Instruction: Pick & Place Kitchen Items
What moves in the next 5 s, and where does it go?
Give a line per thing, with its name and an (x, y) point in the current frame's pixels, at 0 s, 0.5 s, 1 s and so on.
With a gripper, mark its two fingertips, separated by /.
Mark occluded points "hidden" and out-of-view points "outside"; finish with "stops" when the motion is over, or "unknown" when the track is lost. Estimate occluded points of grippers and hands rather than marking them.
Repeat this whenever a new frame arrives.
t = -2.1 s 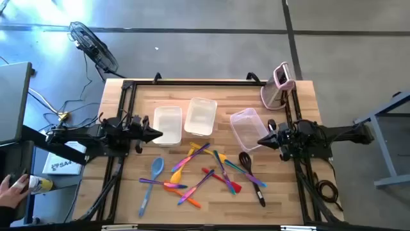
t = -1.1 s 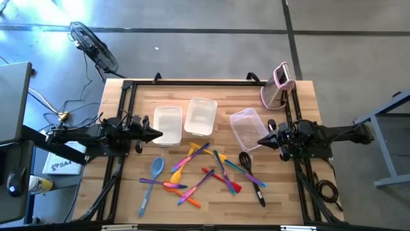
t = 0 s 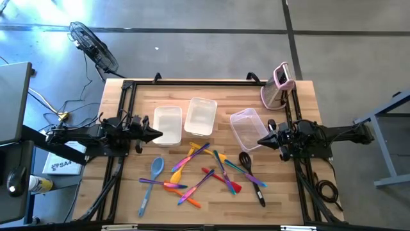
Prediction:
robot's left gripper: (163, 135)/(163, 135) (163, 135)/(163, 135) (163, 134)/(163, 134) (160, 132)/(157, 140) (162, 137)/(156, 147) (164, 149)/(161, 160) (162, 168)/(161, 179) (159, 176)/(159, 186) stops
robot's right gripper: (258, 142)/(258, 142) (258, 142)/(258, 141) (264, 137)/(264, 137) (268, 140)/(268, 140) (269, 142)/(268, 141) (269, 145)/(268, 145) (270, 149)/(269, 149) (268, 150)/(268, 150) stops

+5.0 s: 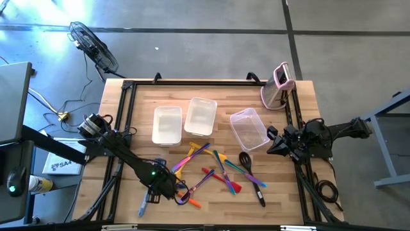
iridescent table knife: (163, 184) (163, 184) (163, 184) (163, 183) (164, 182) (168, 178) (175, 157) (162, 123) (154, 113) (159, 115) (163, 117)
robot's left gripper: (160, 179)/(158, 189) (159, 177)/(157, 187) (160, 177)/(159, 186) (160, 180)/(159, 181) (160, 180)/(160, 181) (162, 180)/(162, 182) (175, 157)/(175, 158) (165, 120)/(167, 121) (156, 114)/(157, 114) (165, 117)/(166, 117) (167, 120)/(168, 120)

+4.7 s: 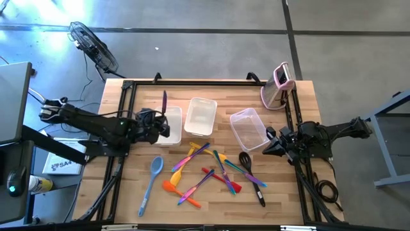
iridescent table knife: (163, 116) (163, 117) (163, 119) (164, 121) (167, 124) (171, 124) stops
robot's left gripper: (165, 116)/(166, 117) (167, 122)/(168, 123) (166, 123)/(167, 123) (165, 123)/(166, 123) (165, 125)/(167, 126) (166, 125)/(168, 126) (177, 124)/(179, 125) (175, 159)/(176, 161) (161, 180)/(162, 182) (150, 184)/(151, 186) (149, 188)/(151, 188)

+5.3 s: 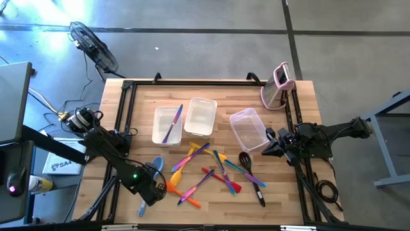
robot's left gripper: (149, 187)/(151, 188) (149, 185)/(151, 185) (150, 184)/(152, 185) (151, 184)/(154, 185) (151, 186)/(159, 191) (151, 185)/(159, 190) (146, 181)/(156, 186) (146, 179)/(156, 183) (146, 179)/(155, 183) (149, 179)/(157, 183) (152, 181)/(153, 181)

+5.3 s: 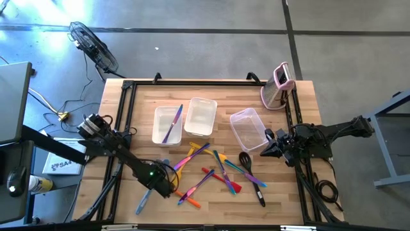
blue serving spoon: (153, 185) (164, 176) (183, 165) (204, 153) (211, 149) (218, 148) (221, 149) (229, 145) (248, 132) (258, 128) (258, 132)
robot's left gripper: (151, 180)/(153, 181) (157, 172)/(158, 173) (193, 153)/(194, 154) (218, 146)/(218, 147) (227, 145)/(227, 147) (232, 142)/(233, 144) (233, 145)/(234, 146) (233, 145)/(234, 148) (229, 154)/(230, 164) (218, 157)/(219, 167) (219, 149)/(222, 159)
robot's right gripper: (260, 155)/(260, 154) (260, 154)/(260, 154) (263, 147)/(263, 147) (278, 148)/(277, 146) (263, 142)/(257, 130) (239, 149)/(238, 136) (230, 146)/(230, 136) (230, 144)/(230, 141) (243, 131)/(244, 128) (254, 127)/(255, 124) (257, 128)/(257, 125)

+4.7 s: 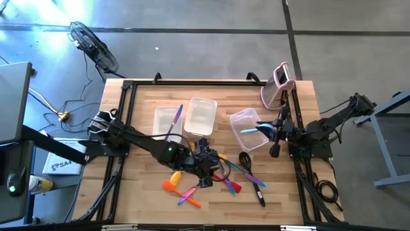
blue serving spoon: (259, 128) (257, 135) (257, 142) (256, 146) (255, 147) (249, 148) (240, 148) (233, 136) (234, 124) (240, 130) (238, 132)
robot's left gripper: (218, 157)/(219, 167) (225, 144)/(227, 154) (233, 147)/(234, 157) (234, 148)/(234, 154) (232, 150)/(232, 152) (230, 151)/(230, 153) (213, 145)/(213, 147) (205, 136)/(206, 138) (207, 136)/(207, 138) (213, 142)/(214, 144) (214, 141)/(215, 143)
robot's right gripper: (256, 126)/(256, 123) (258, 133)/(257, 130) (260, 142)/(259, 138) (258, 144)/(257, 140) (257, 148)/(255, 141) (263, 148)/(260, 133) (270, 142)/(269, 127) (248, 149)/(250, 136) (233, 147)/(236, 138) (231, 133)/(235, 125) (232, 130)/(233, 129)

